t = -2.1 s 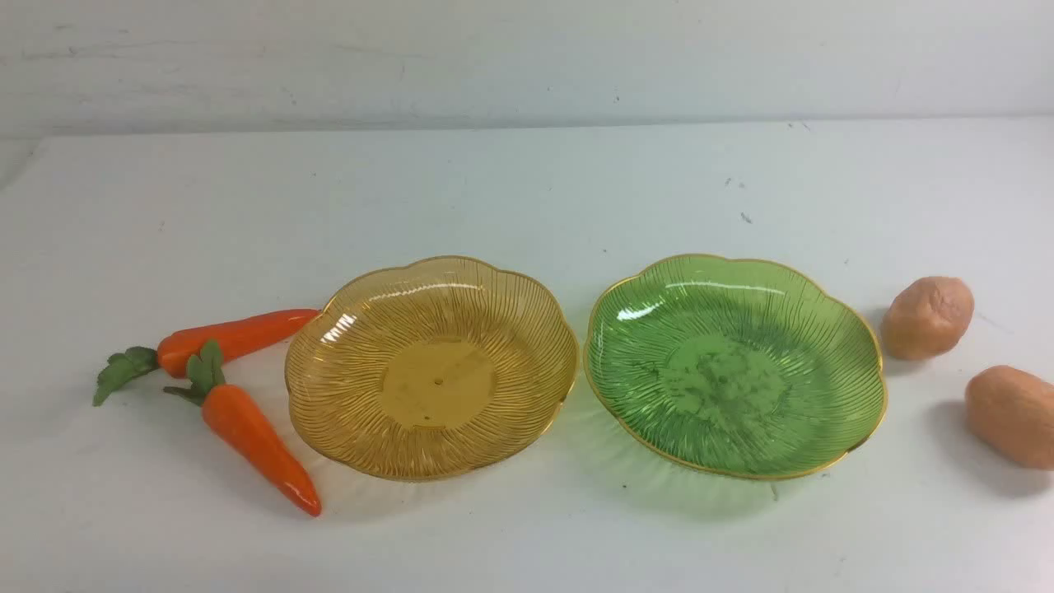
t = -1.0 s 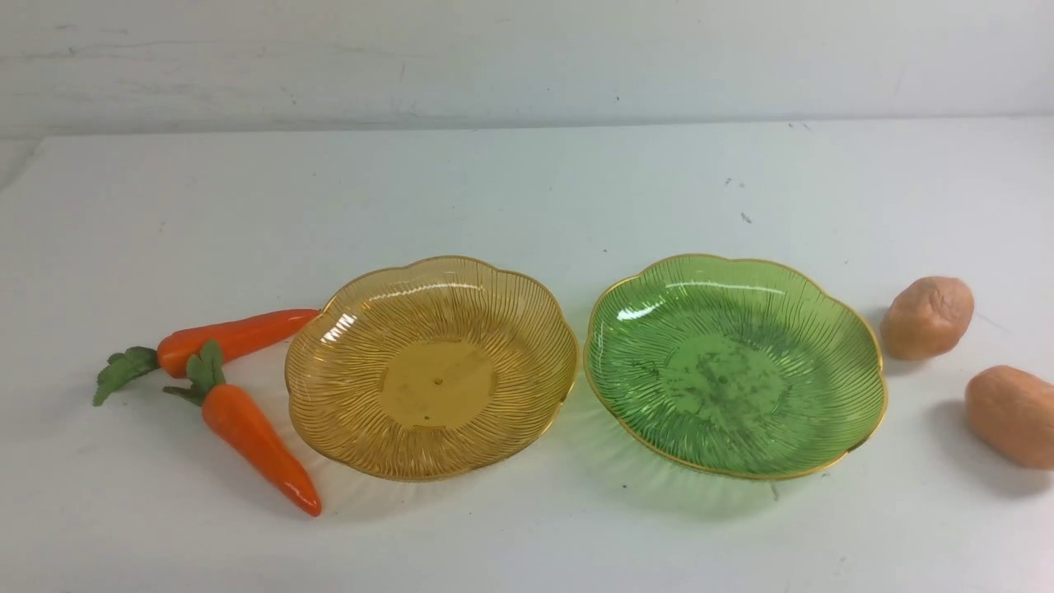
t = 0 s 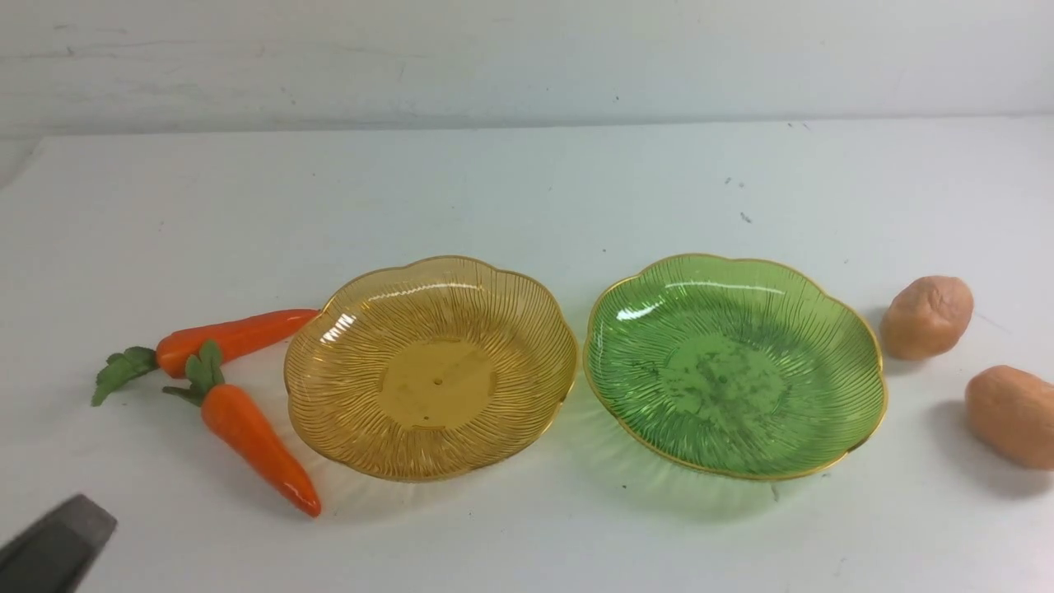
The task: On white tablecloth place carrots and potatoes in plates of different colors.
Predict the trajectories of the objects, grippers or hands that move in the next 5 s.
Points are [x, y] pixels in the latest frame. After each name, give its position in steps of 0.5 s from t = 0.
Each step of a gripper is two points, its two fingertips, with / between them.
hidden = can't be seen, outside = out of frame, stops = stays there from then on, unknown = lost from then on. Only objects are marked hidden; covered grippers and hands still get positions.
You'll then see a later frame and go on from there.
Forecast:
orange carrot with small leaves: [250, 433] [250, 433] [250, 433] [250, 433] [250, 434] [256, 389] [275, 273] [333, 310] [392, 346] [427, 367] [427, 367]
orange carrot with broad leaves: [203, 349] [203, 349] [203, 349] [203, 349] [203, 349] [203, 349] [203, 349] [203, 349] [203, 349] [203, 340] [203, 292]
robot's left gripper: [132, 556]/[132, 556] [146, 588]/[147, 588] [214, 441]/[282, 411] [228, 432]/[295, 397] [182, 439]/[253, 403] [211, 452]/[258, 428] [213, 269]/[247, 254] [379, 280]/[436, 245] [213, 305]/[219, 304] [224, 306]/[263, 319] [223, 320]/[267, 344]
robot's right gripper: outside outside outside [1052, 546]/[1052, 546] [1051, 548]/[1051, 548] [1051, 545]/[1051, 545] [1049, 528]/[1049, 528] stops

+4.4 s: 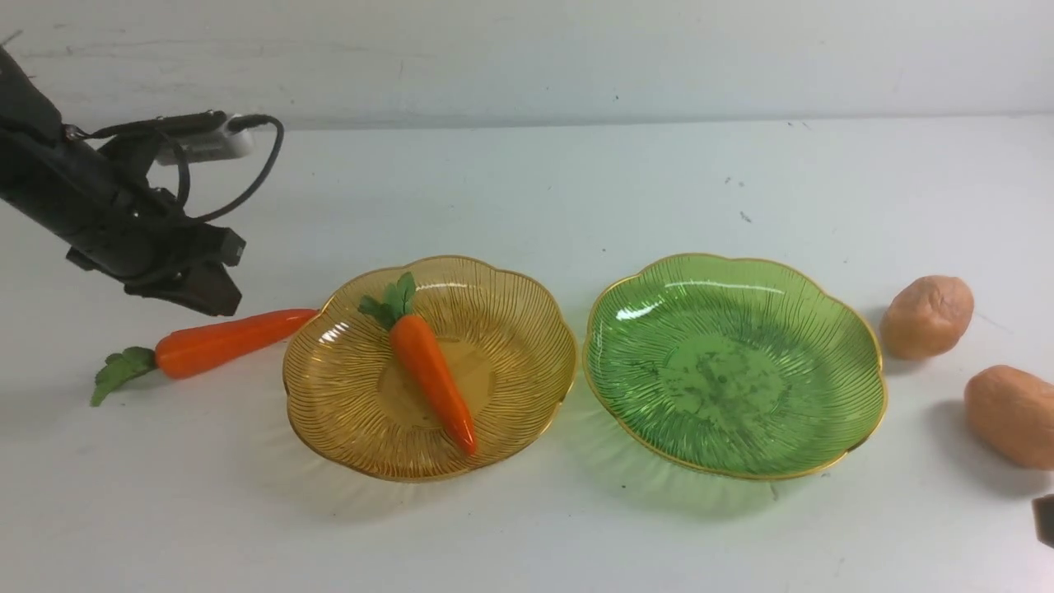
orange carrot with broad leaves: [203, 349] [203, 302] [204, 254] [224, 237] [322, 341] [362, 383] stops
brown potato: [1018, 417] [1018, 417] [1018, 417] [1018, 417] [1018, 417] [1018, 417] [1018, 417] [1028, 423] [921, 409] [784, 389] [677, 372]
robot's left gripper: [236, 304]/[263, 309] [222, 307]/[267, 331] [213, 356]/[235, 364] [328, 244]/[349, 241] [362, 310]/[410, 308] [304, 235]/[329, 236] [291, 203]/[291, 203] [300, 203]/[300, 203] stops
robot's right gripper: [1049, 524]/[1049, 524] [1048, 524]/[1048, 524] [1048, 524]/[1048, 524] [1048, 524]/[1048, 524] [1048, 523]/[1048, 523] outside [1006, 401]/outside [999, 450]/outside [931, 354]/[1023, 350] [666, 374]/[734, 361] [732, 279]/[814, 257]

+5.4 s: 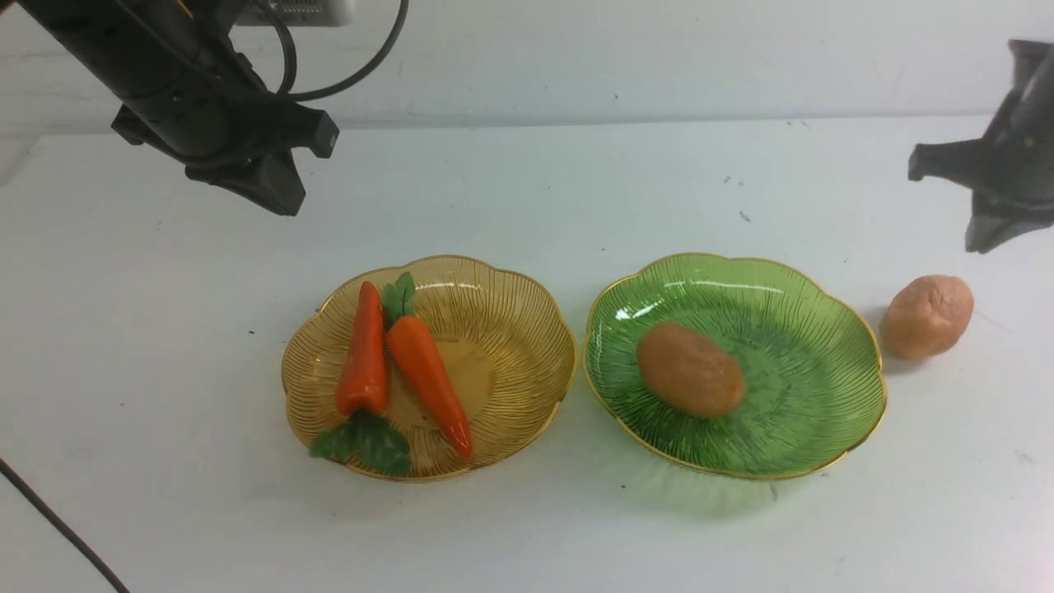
brown potato: [927, 318] [927, 318] [901, 250] [875, 181] [835, 252] [795, 323] [794, 344] [794, 339] stops
robot's left gripper: [301, 203]/[301, 203] [301, 203]/[301, 203] [294, 204]/[294, 204] [294, 204]/[294, 204] [294, 204]/[294, 204] [294, 204]/[294, 204] [299, 203]/[299, 203] [324, 200]/[324, 200] [336, 198]/[336, 198] stops
robot's right gripper: [965, 250]/[967, 250] [941, 254]/[1023, 277] [889, 312]/[967, 344] [842, 191]/[904, 208] [735, 322]/[794, 305] [740, 232]/[810, 214] outside outside outside outside outside

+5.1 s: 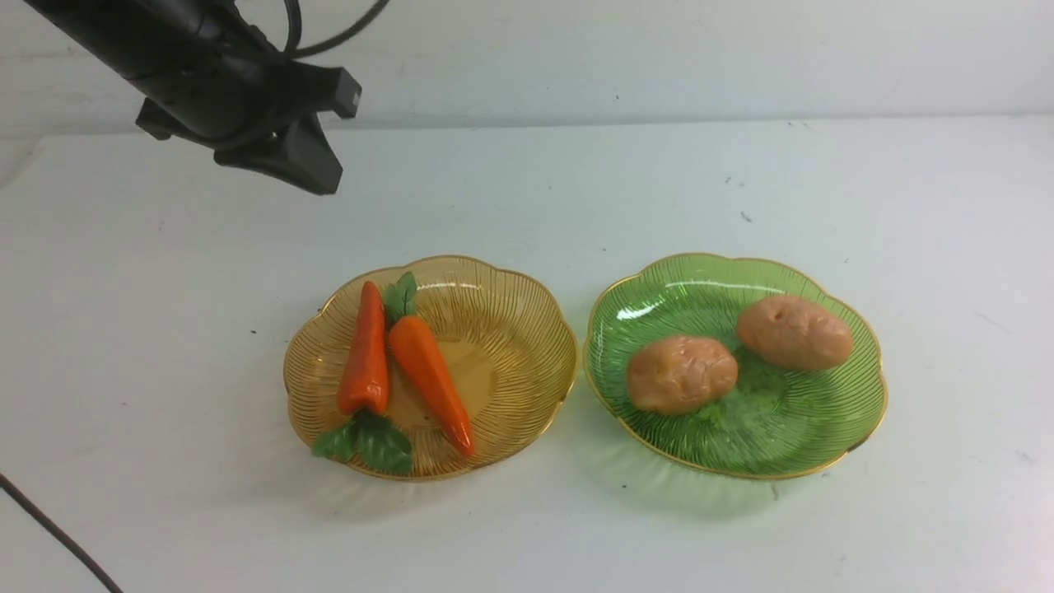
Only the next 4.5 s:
robot's left gripper: [337, 182]/[337, 182] [192, 173]/[192, 173] [28, 579]/[28, 579] outside [35, 536]/[35, 536] outside outside stops

